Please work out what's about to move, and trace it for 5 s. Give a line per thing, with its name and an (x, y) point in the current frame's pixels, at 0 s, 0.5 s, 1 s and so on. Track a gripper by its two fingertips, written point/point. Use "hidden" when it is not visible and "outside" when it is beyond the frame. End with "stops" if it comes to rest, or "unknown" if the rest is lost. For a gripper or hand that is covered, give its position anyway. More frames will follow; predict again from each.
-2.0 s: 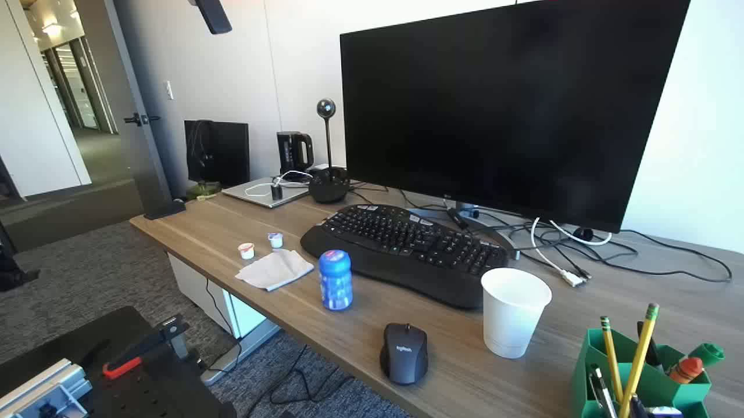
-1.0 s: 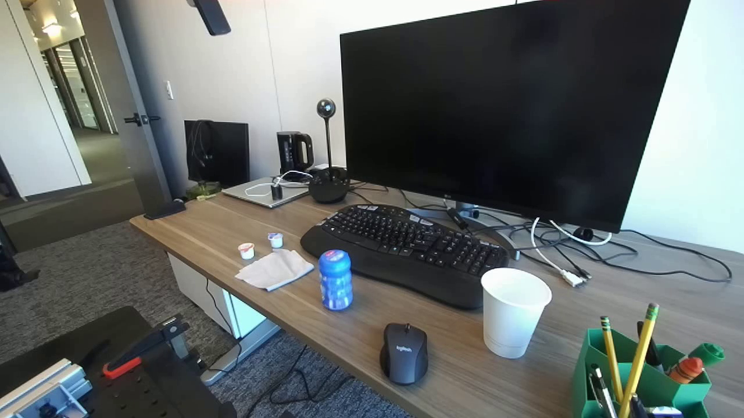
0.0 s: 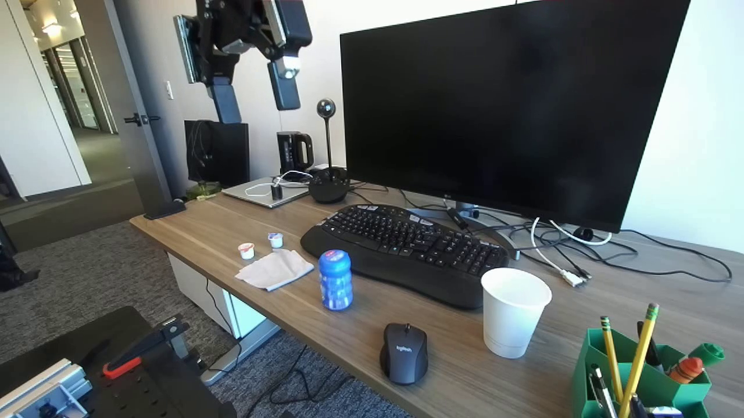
gripper: (289, 108)/(235, 123) (349, 116)/(300, 127) (435, 103)/(387, 114) (490, 110)/(447, 118) (490, 113)/(447, 121) (490, 113)/(447, 121) (492, 115)/(448, 122) (563, 114)/(511, 120) (670, 126)/(598, 125) (650, 139)/(580, 118) (674, 137)/(574, 111)

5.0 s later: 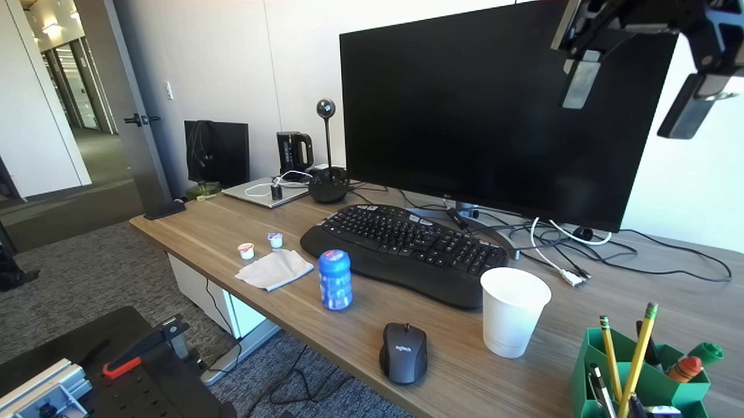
gripper: (674, 137)/(574, 111) outside/(635, 110) outside/(638, 124) outside/(632, 143) outside/(624, 158) (741, 234)/(608, 199) outside/(617, 240) outside/(618, 281) outside/(614, 288) outside/(621, 301) outside/(623, 317)

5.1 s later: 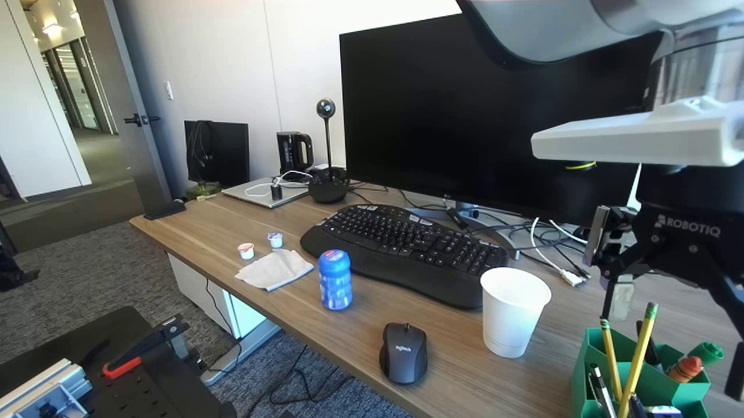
gripper: outside/(621, 324) (741, 412)/(611, 337) outside/(612, 348) outside/(606, 355) outside/(605, 359) outside/(599, 359) outside/(599, 359) outside/(599, 359) outside/(599, 358) outside/(567, 346) (686, 409)/(575, 336)

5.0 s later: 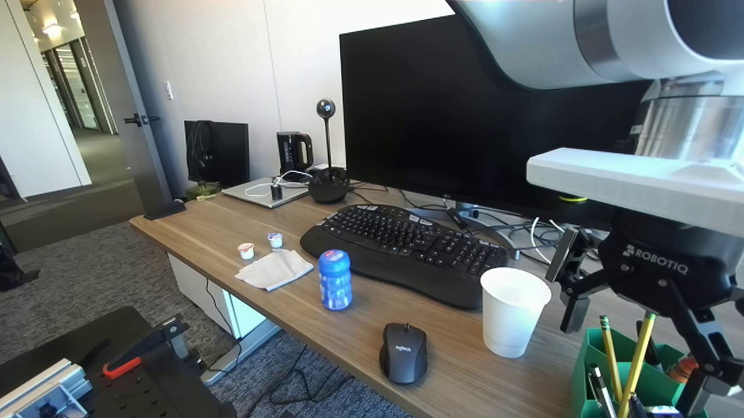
black and grey marker pen: (604, 399) (604, 399) (604, 399) (604, 399) (604, 399) (607, 400) (615, 404) (617, 403) (621, 399) (634, 386) (646, 372)
yellow pencil with green ferrule: (636, 367) (636, 367) (636, 367) (636, 367) (636, 367) (631, 368) (611, 373) (609, 373) (610, 371) (619, 370) (624, 367)
gripper: (686, 409)/(575, 336) (684, 405)/(574, 334) (681, 416)/(573, 344) outside/(567, 352) outside/(568, 356) outside/(585, 379) (620, 407)/(607, 398) (620, 408)/(607, 398) (624, 401)/(612, 391) (637, 380)/(624, 371) (652, 356)/(638, 348)

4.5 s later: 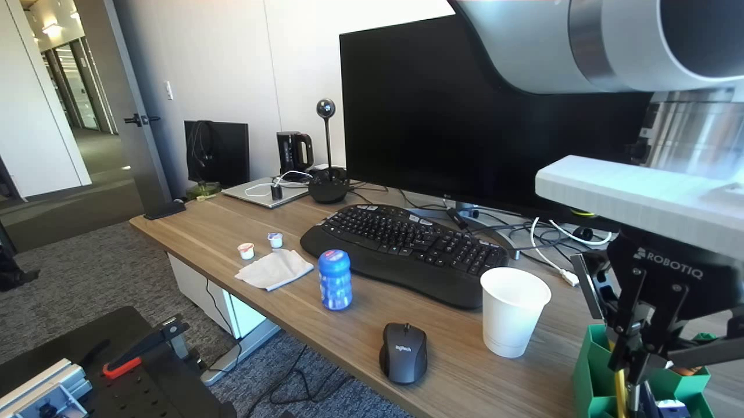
black and grey marker pen: (634, 387) (646, 373) (658, 359) (663, 344) (648, 352) (641, 366) (642, 383) (626, 395) (603, 397) (585, 389) (568, 379)
gripper: (636, 382)/(623, 373) (652, 358)/(638, 349) (662, 347)/(647, 338) (674, 328)/(657, 320) (663, 330)/(646, 322) (647, 359)/(629, 350) (653, 379)/(635, 370) (634, 391)/(617, 382) (609, 400)/(592, 390) (589, 386)/(573, 377) (572, 377)/(558, 369)

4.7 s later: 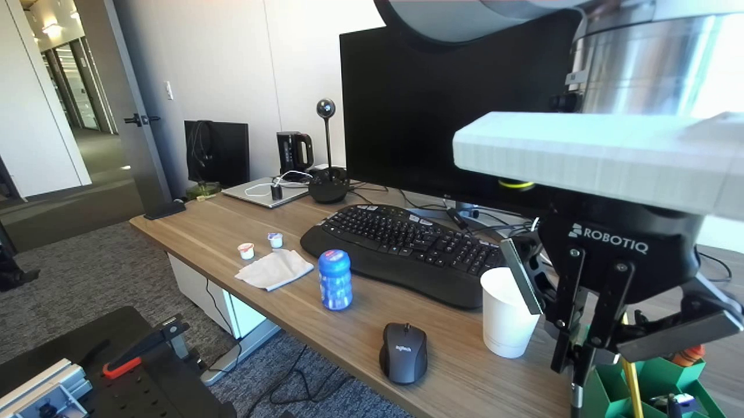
black and grey marker pen: (578, 384) (560, 374) (543, 364) (529, 358) (530, 366) (532, 375) (536, 373) (543, 363) (551, 363) (557, 369) (560, 373)
gripper: (582, 380)/(567, 371) (560, 376)/(546, 367) (536, 354)/(523, 347) (535, 350)/(521, 343) (550, 364)/(537, 358) (536, 384)/(523, 377) (538, 384)/(526, 377) (544, 370)/(533, 364) (557, 364)/(546, 359) (563, 377)/(552, 373) (567, 378)/(555, 373)

